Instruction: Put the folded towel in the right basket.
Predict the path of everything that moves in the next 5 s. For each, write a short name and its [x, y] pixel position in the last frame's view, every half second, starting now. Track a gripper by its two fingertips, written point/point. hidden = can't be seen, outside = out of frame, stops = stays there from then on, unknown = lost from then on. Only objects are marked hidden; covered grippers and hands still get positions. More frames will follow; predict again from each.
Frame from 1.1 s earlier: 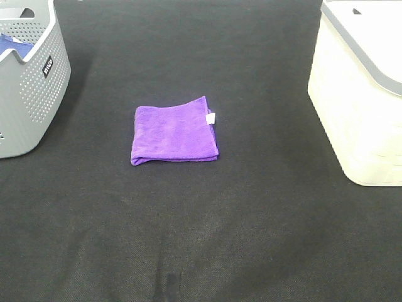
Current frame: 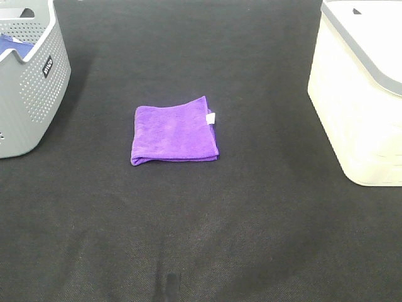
black robot gripper: outside outside outside outside outside outside outside [283, 44]/[339, 64] [207, 79]/[249, 98] [190, 97]/[228, 114] [173, 115]/[208, 131]

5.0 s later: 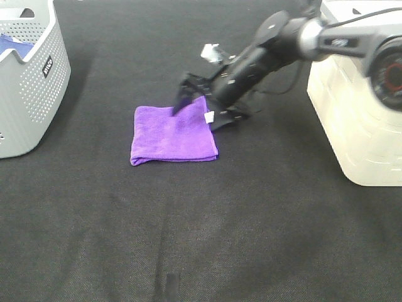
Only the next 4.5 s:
purple folded towel: [175, 133] [199, 94] [223, 55] [300, 42] [398, 47] hidden hidden hidden hidden hidden
black robot gripper: [173, 115]/[208, 131] [194, 81]/[219, 94] [216, 47]/[229, 56] outside outside [358, 11]/[401, 6] outside outside outside outside

